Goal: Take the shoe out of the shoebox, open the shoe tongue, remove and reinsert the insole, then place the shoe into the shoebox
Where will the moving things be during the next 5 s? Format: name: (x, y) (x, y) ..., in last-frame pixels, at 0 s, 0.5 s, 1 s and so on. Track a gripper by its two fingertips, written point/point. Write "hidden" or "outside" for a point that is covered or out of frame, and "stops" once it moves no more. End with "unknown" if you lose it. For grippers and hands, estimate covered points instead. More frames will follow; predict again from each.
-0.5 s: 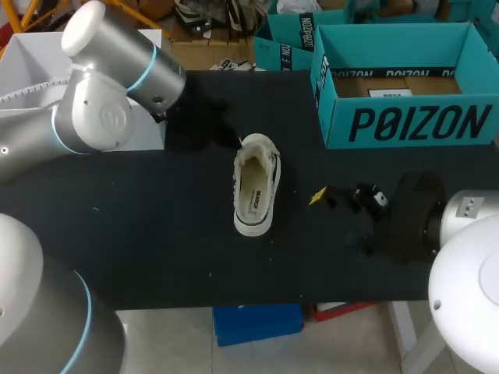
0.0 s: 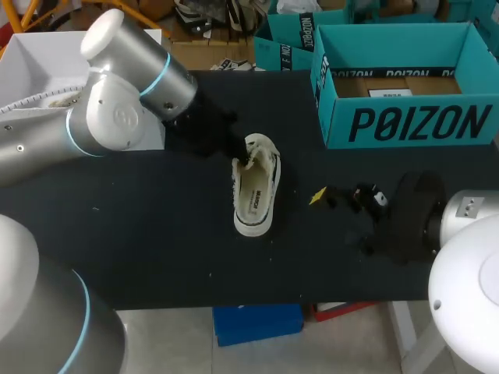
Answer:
cream and black canvas shoe: (257, 185) (257, 185) (257, 185) (257, 185) (257, 185) (257, 185) (257, 185) (257, 185) (257, 185) (255, 184) (234, 146)
robot's left gripper: (247, 158)/(247, 158) (239, 143)/(239, 143) (259, 155)/(259, 155) (251, 164)/(251, 164) (235, 148)/(223, 153) (234, 154)/(219, 160) (240, 167)/(225, 171) (244, 176)/(229, 179) (248, 181)/(235, 184) (240, 182)/(239, 182) (241, 161)/(240, 161)

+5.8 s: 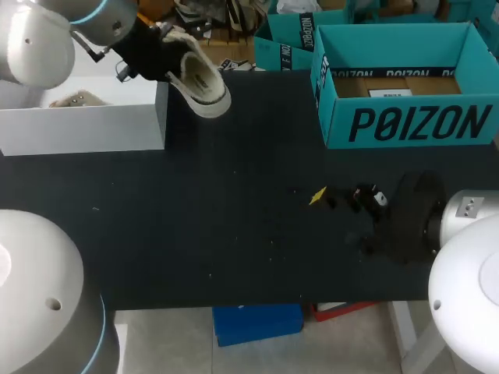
cream and black canvas shoe: (191, 72) (122, 55) (87, 55) (78, 48) (76, 40) (77, 35) (74, 35) (69, 34) (72, 45) (82, 67) (88, 82)
robot's left gripper: (169, 74)/(168, 76) (89, 63)/(88, 64) (63, 66)/(63, 68) (65, 67)/(64, 69) (71, 51)/(70, 53) (73, 47)/(73, 48) (73, 47)/(73, 48) (61, 37)/(61, 39) (72, 55)/(72, 57) (83, 78)/(82, 80) (88, 89)/(88, 90)

